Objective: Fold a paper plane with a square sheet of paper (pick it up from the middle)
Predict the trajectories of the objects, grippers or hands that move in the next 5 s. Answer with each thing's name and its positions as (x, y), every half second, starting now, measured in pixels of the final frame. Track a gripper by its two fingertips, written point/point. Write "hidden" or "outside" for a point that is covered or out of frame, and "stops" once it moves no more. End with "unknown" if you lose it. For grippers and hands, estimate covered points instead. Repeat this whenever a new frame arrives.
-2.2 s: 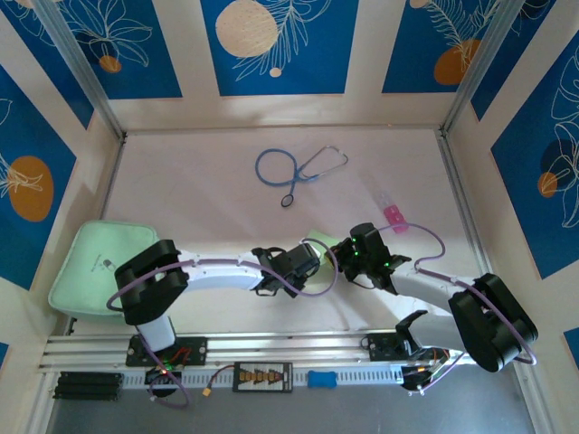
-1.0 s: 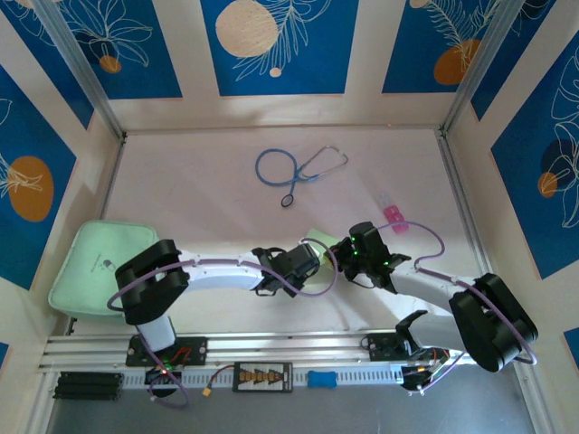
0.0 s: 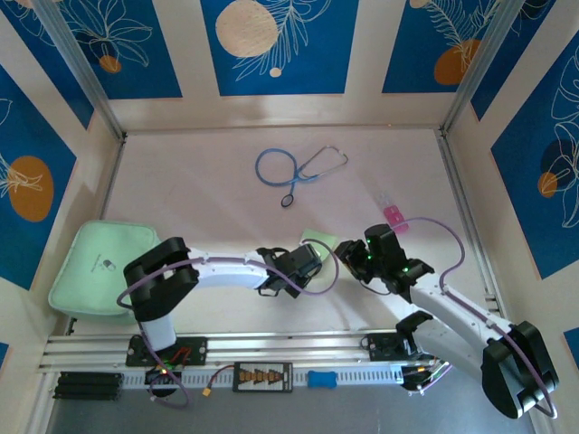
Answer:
green folded paper plane: (314, 250) (306, 251) (301, 253) (302, 256) stops
robot's right gripper: (338, 252)/(345, 260) (329, 256)/(338, 262) (321, 258)/(326, 261) (316, 256)/(319, 257) (314, 259)/(317, 260) (310, 262)/(313, 263) (304, 263)/(306, 263) (307, 256)/(308, 257) (305, 259)/(307, 260) (307, 256)/(309, 257) (305, 255)/(307, 256)

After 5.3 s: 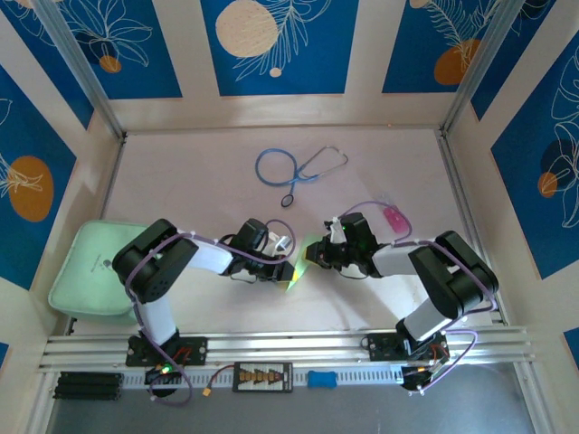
robot's left gripper: (296, 279)/(296, 279) (296, 279)/(296, 279) (296, 279)/(296, 279) (296, 279)/(297, 279) (295, 279)/(296, 279) (293, 281)/(294, 281) (291, 285)/(291, 285) (290, 289)/(291, 289) (287, 293)/(288, 293) (286, 295)/(286, 295) (277, 301)/(278, 301)

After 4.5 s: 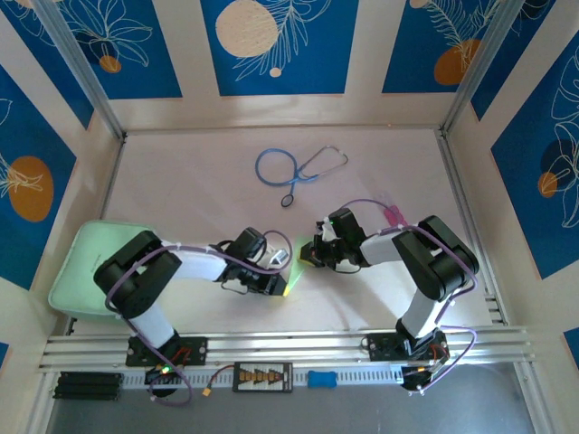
robot's left gripper: (286, 295)/(286, 295) (277, 302)/(278, 302) (302, 270)/(303, 270) (302, 279)/(303, 279) (291, 293)/(291, 293) (282, 299)/(283, 299) (302, 267)/(303, 267) (300, 270)/(300, 270) (298, 273)/(298, 273) stops
robot's right gripper: (301, 257)/(301, 258) (300, 257)/(301, 258) (300, 257)/(301, 258) (300, 257)/(301, 257) (300, 257)/(301, 257) (300, 257)/(301, 257) (300, 257)/(300, 257) (300, 256)/(301, 257) (311, 253)/(312, 254) (306, 258)/(307, 258) (307, 257)/(308, 258)

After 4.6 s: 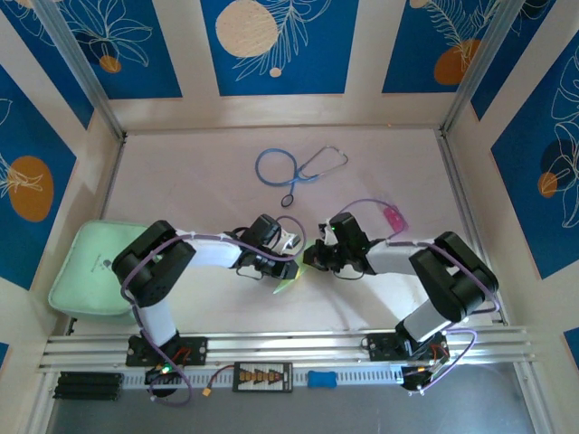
green folded paper plane: (300, 260) (302, 260) (303, 260) (304, 259) (303, 261) (300, 263) (296, 265) (289, 272) (285, 277) (284, 274) (287, 272)
robot's left gripper: (296, 275)/(297, 275) (295, 275)/(296, 275) (295, 275)/(296, 275) (295, 276)/(295, 276) (295, 276)/(295, 276) (305, 264)/(306, 264) (301, 273)/(303, 273) (287, 283)/(290, 283) (286, 283)/(289, 283) (288, 280)/(290, 280) (291, 275)/(294, 275)
robot's right gripper: (303, 259)/(304, 260) (310, 254)/(311, 255) (323, 244)/(324, 245) (327, 234)/(328, 235) (316, 253)/(316, 253) (316, 252)/(317, 253) (316, 252)/(317, 253) (316, 252)/(317, 253) (314, 248)/(314, 248) (301, 263)/(301, 263) (314, 251)/(314, 251)

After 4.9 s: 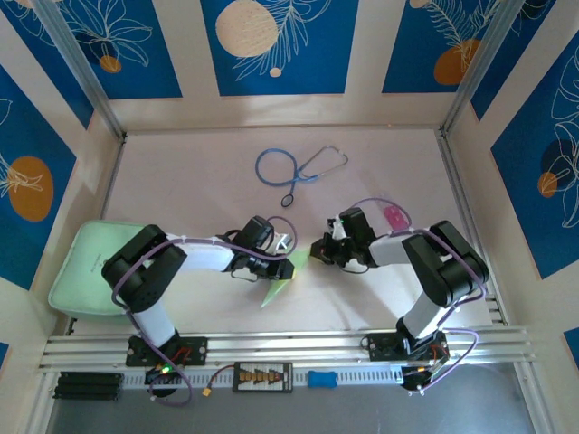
green folded paper plane: (287, 272) (286, 271) (286, 269) (286, 269) (286, 269) (286, 269) (288, 270) (278, 251) (270, 253) stops
robot's left gripper: (291, 276)/(294, 276) (289, 254)/(297, 255) (268, 268)/(276, 268) (269, 275)/(277, 275) (270, 279)/(277, 278) (273, 280)/(279, 280) (280, 284)/(282, 284) (274, 267)/(275, 267) (261, 266)/(262, 266) stops
robot's right gripper: (310, 253)/(311, 253) (310, 246)/(313, 247) (295, 272)/(299, 274) (289, 276)/(293, 278) (286, 275)/(290, 276) (286, 278)/(290, 280) (286, 278)/(290, 280) (294, 275)/(298, 276) (299, 276)/(303, 278) (300, 278)/(304, 280) (286, 268)/(294, 272)

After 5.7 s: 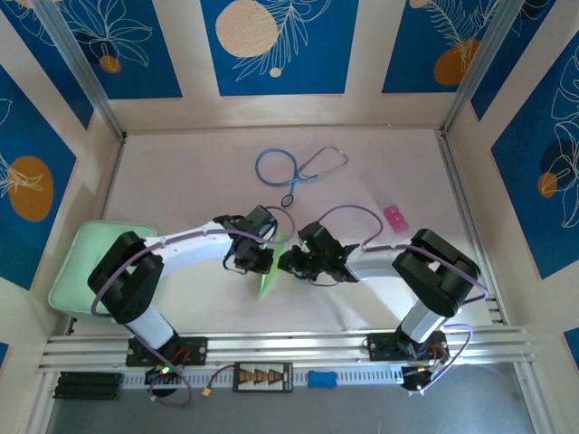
robot's left gripper: (262, 268)/(266, 269) (264, 268)/(271, 270) (263, 268)/(272, 270) (260, 269)/(269, 271) (263, 270)/(270, 271) (266, 270)/(272, 271) (265, 272)/(270, 273) (268, 272)/(269, 272) (274, 264)/(275, 264) (273, 265)/(278, 266) (273, 266)/(279, 267)
robot's right gripper: (280, 265)/(284, 267) (280, 265)/(282, 266) (280, 265)/(281, 265) (280, 265)/(281, 265) (281, 265)/(281, 265) (281, 266)/(281, 266) (281, 265)/(281, 265) (282, 265)/(286, 267) (308, 261)/(314, 265) (315, 264)/(321, 268) (315, 265)/(322, 269)

